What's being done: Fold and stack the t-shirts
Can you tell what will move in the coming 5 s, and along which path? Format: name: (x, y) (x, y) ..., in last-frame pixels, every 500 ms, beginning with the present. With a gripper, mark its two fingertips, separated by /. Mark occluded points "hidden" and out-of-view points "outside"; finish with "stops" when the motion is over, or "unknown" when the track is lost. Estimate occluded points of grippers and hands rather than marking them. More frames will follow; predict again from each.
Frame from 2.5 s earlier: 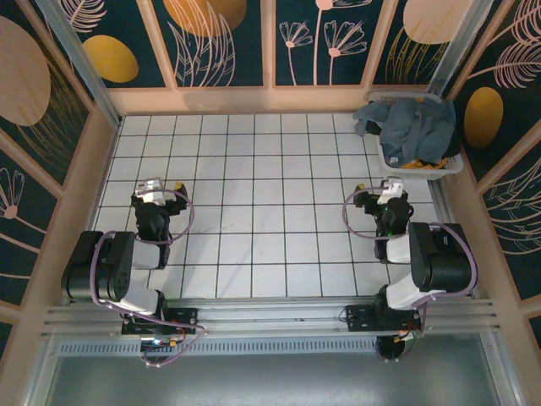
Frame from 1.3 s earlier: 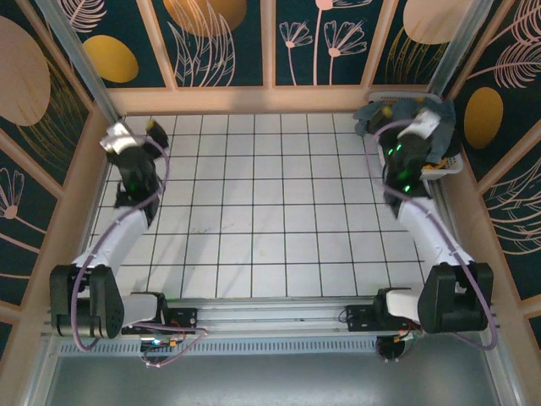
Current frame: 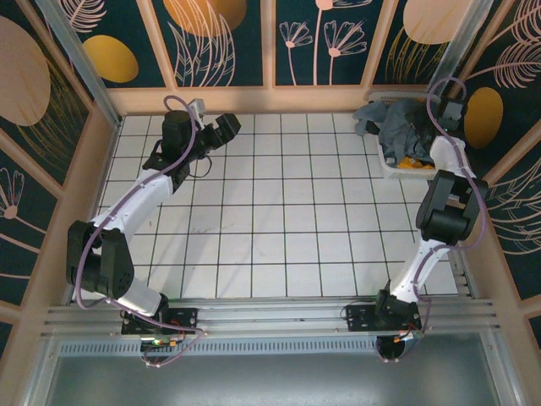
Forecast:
gray-blue t-shirt: (409, 129) (406, 128) (402, 123) (381, 115) (313, 128) (267, 174) (251, 189) (249, 189) (243, 185) (234, 184) (226, 188)
robot's left gripper: (221, 132)/(238, 121) (223, 135)/(234, 128) (224, 135)/(234, 128) (222, 137)/(233, 129) (190, 126)/(208, 112) (199, 156)/(216, 144) (249, 197)/(269, 194) (251, 198)/(252, 198) (233, 185)/(234, 185) (182, 166)/(183, 165) (169, 176)/(169, 175)
robot's right gripper: (412, 116)/(424, 135) (414, 132)/(415, 133) (425, 105)/(426, 107) (404, 64)/(406, 66) (285, 85)/(288, 85) (309, 150)/(323, 157) (300, 185)/(313, 192) (289, 178)/(301, 185) (269, 162)/(279, 171) (270, 158)/(280, 168) (247, 158)/(259, 166)

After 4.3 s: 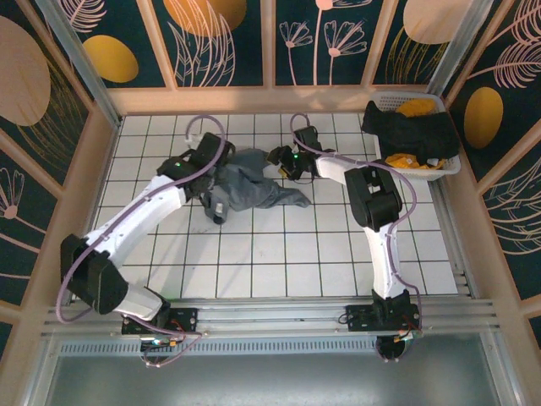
gray-blue t-shirt: (239, 182) (227, 188) (225, 188) (222, 188) (216, 186) (211, 180) (206, 175) (216, 157) (235, 128) (247, 120) (246, 142)
robot's left gripper: (209, 171)/(210, 171) (172, 176)/(173, 176) (163, 176)/(164, 175) (163, 174)/(164, 174) (163, 168)/(164, 168) (161, 147)/(162, 147) (164, 144)/(165, 143) (163, 130)/(164, 129) (169, 93)/(170, 93) (149, 78)/(153, 75) (179, 107)/(181, 105)
robot's right gripper: (269, 161)/(279, 171) (252, 151)/(263, 160) (268, 165)/(281, 174) (276, 183)/(284, 199) (279, 182)/(287, 197) (270, 187)/(277, 205) (261, 194)/(266, 208) (271, 181)/(272, 181) (340, 79)/(341, 80) (397, 45)/(397, 45) (348, 73)/(354, 80)

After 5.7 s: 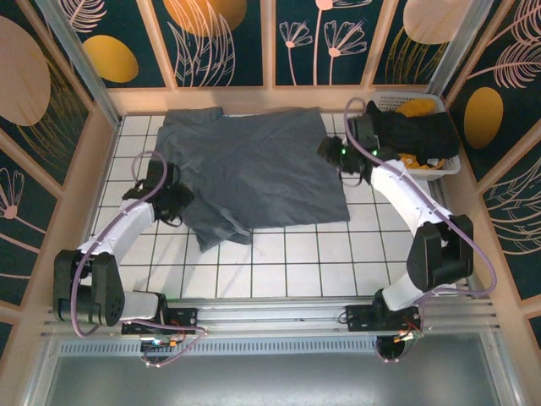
gray-blue t-shirt: (246, 172) (246, 172) (246, 172) (252, 174) (254, 175) (255, 174) (257, 172) (258, 170) (257, 168) (256, 165) (256, 150)
robot's left gripper: (177, 208)/(187, 197) (178, 226)/(186, 218) (170, 217)/(180, 206) (168, 211)/(177, 204) (174, 223)/(182, 217) (171, 190)/(171, 190) (167, 189)/(178, 184) (176, 208)/(187, 202) (187, 204)/(193, 200) (185, 185)/(185, 185) (141, 100)/(142, 100)
robot's right gripper: (323, 150)/(334, 157) (329, 205)/(340, 212) (342, 215)/(350, 220) (370, 197)/(370, 197) (372, 192)/(373, 192) (367, 197)/(367, 197) (373, 197)/(373, 197) (371, 200)/(372, 200) (366, 200)/(366, 200) (363, 192)/(363, 192) (388, 105)/(389, 105)

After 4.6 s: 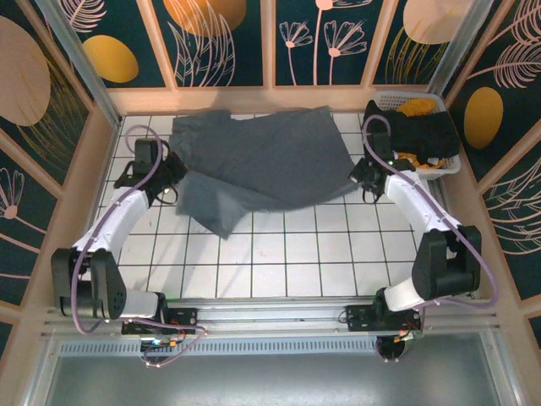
gray-blue t-shirt: (256, 165) (256, 146) (255, 127) (254, 99) (245, 110) (263, 157) (263, 158) (263, 158) (255, 169) (251, 170) (250, 170)
robot's left gripper: (180, 169)/(181, 169) (122, 86)/(122, 86) (105, 24)/(105, 23) (115, 12)/(115, 11) (135, 124)/(138, 116) (174, 207)/(182, 194) (240, 231)/(250, 219) (254, 233)/(254, 233) (196, 232)/(196, 232) (193, 232)/(193, 232) (190, 233)/(191, 233)
robot's right gripper: (364, 180)/(364, 180) (403, 91)/(403, 91) (412, 42)/(413, 42) (403, 21)/(403, 21) (394, 116)/(394, 116) (363, 181)/(374, 191) (366, 179)/(378, 188) (370, 187)/(383, 196) (370, 195)/(381, 205) (357, 217)/(367, 226) (354, 204)/(364, 210)

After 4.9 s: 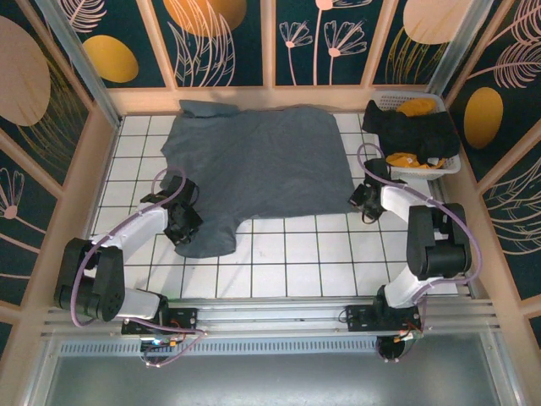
gray-blue t-shirt: (250, 170) (251, 172) (254, 180) (258, 185) (259, 177) (260, 169) (258, 185) stops
robot's left gripper: (191, 233)/(191, 233) (189, 233)/(190, 232) (189, 247)/(189, 246) (192, 222)/(193, 222) (193, 183)/(193, 183) (189, 204)/(189, 203) (188, 259)/(190, 258) (184, 265)/(200, 255) (202, 276)/(209, 271) (192, 282)/(193, 282) (174, 257)/(175, 257)
robot's right gripper: (355, 203)/(365, 210) (355, 205)/(355, 205) (365, 227)/(365, 228) (368, 230)/(369, 230) (368, 198)/(368, 198) (367, 194)/(368, 194) (366, 224)/(366, 224) (366, 222)/(366, 222) (365, 222)/(365, 222) (365, 221)/(366, 221) (373, 219)/(373, 219)

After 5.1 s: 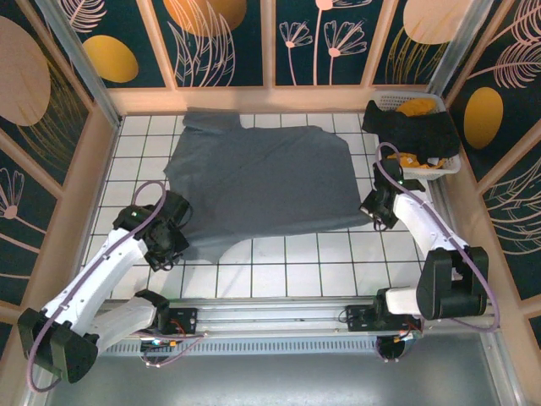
gray-blue t-shirt: (255, 184) (257, 187) (258, 181) (258, 174) (257, 171) (257, 170) (257, 170) (257, 170) (257, 170) (260, 172) (265, 177)
robot's left gripper: (173, 258)/(173, 257) (181, 263)/(181, 263) (184, 232)/(185, 232) (178, 207)/(178, 206) (176, 196)/(176, 196) (165, 187)/(184, 184) (151, 222)/(166, 209) (168, 232)/(177, 221) (166, 218)/(166, 217) (159, 214)/(159, 214) (162, 225)/(162, 225)
robot's right gripper: (374, 217)/(375, 217) (368, 227)/(368, 227) (365, 208)/(365, 208) (362, 187)/(362, 187) (359, 183)/(359, 183) (355, 176)/(362, 180) (362, 199)/(371, 208) (357, 203)/(362, 211) (358, 201)/(358, 201) (366, 206)/(366, 206) (370, 227)/(370, 227)

